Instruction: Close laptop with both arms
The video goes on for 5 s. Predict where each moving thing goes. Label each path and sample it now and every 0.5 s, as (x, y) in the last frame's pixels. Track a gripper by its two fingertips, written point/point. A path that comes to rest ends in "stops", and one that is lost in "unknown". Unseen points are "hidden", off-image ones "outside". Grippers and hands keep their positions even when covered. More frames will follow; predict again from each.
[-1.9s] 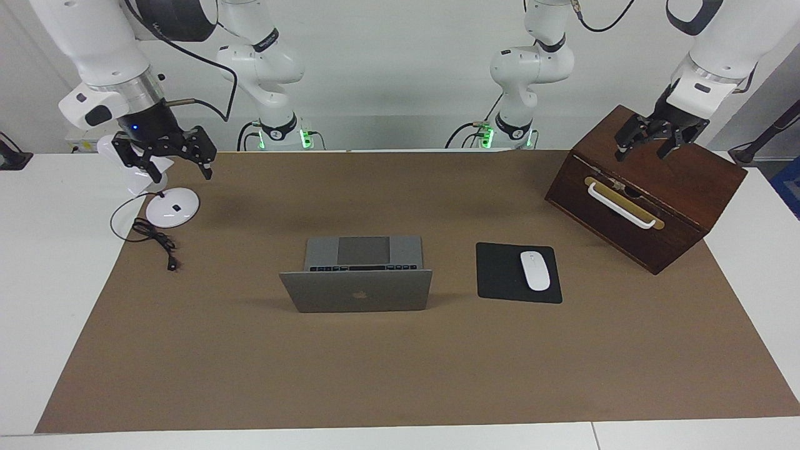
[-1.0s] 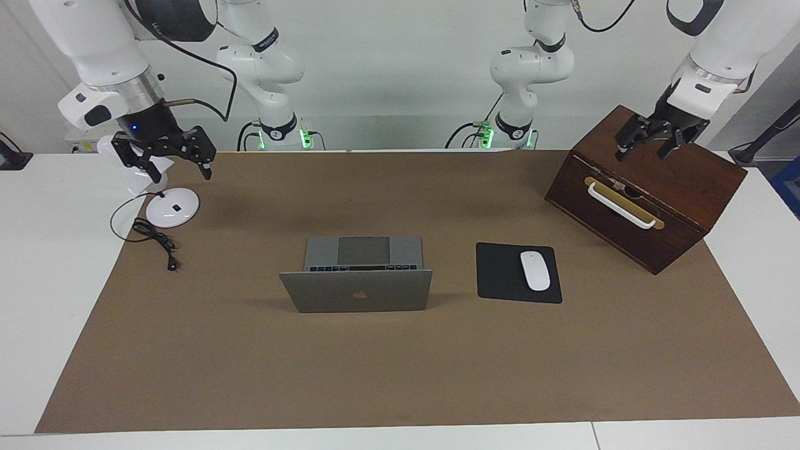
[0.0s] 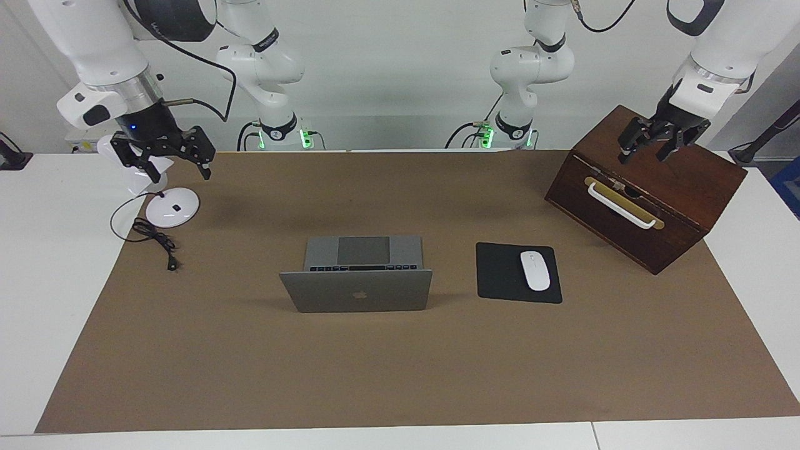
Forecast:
robot's left gripper: (625, 160)/(659, 157) (641, 163)/(643, 162) (641, 170)/(641, 170) (627, 186)/(627, 186) (580, 202)/(581, 202) (528, 211)/(528, 211) (483, 215)/(483, 215) (442, 224)/(443, 224) (423, 228)/(424, 228) (418, 241)/(418, 241) (418, 247)/(418, 248)
robot's right gripper: (159, 180)/(206, 177) (155, 180)/(202, 177) (155, 180)/(202, 177) (151, 180)/(199, 178) (138, 195)/(183, 193) (128, 243)/(170, 238) (138, 293)/(139, 293) (167, 345)/(167, 345) (246, 364)/(246, 364) (314, 349)/(314, 349) (365, 337)/(365, 337)

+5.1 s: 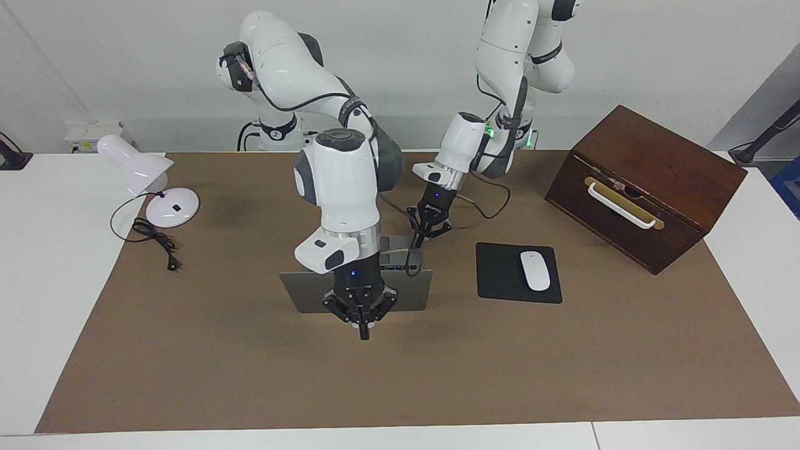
robot's right gripper: (365, 337)/(365, 337) (365, 333)/(365, 333) (374, 305)/(374, 305) (369, 282)/(370, 282) (368, 271)/(368, 271) (366, 269)/(366, 269) stops

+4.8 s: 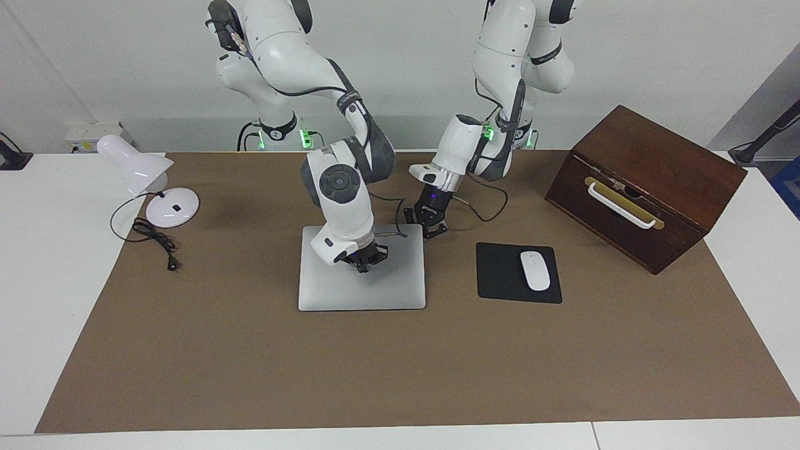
robot's left gripper: (414, 249)/(414, 249) (414, 249)/(414, 249) (414, 249)/(414, 249) (414, 249)/(414, 249) (415, 247)/(415, 247) (420, 237)/(421, 238) (440, 202)/(440, 202) (472, 166)/(472, 167) (518, 160)/(518, 160) (580, 158)/(590, 159) (593, 153)/(633, 151)
robot's right gripper: (364, 268)/(364, 268) (354, 250)/(354, 250) (311, 233)/(311, 233) (194, 190)/(195, 190) (152, 169)/(184, 167) (156, 163)/(203, 164) (157, 164)/(203, 164) (154, 164)/(200, 164) (154, 164)/(201, 164) (155, 166)/(201, 165) (158, 171)/(204, 170)

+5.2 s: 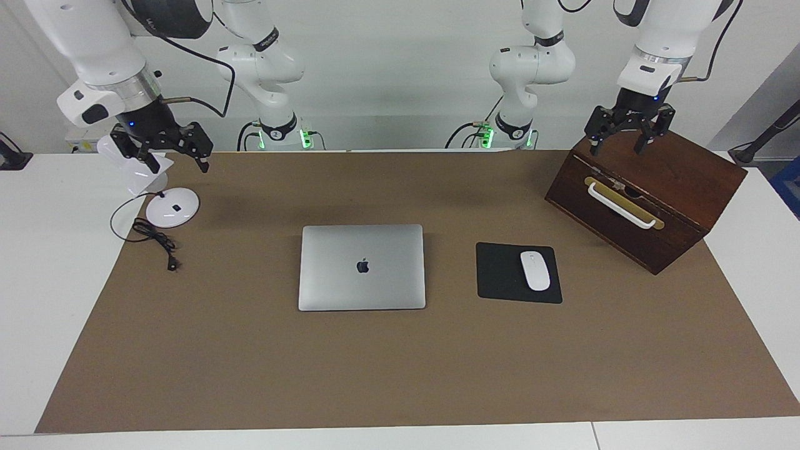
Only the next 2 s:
robot's left gripper: (596, 153)/(637, 150) (612, 154)/(653, 152) (606, 169)/(645, 166) stops

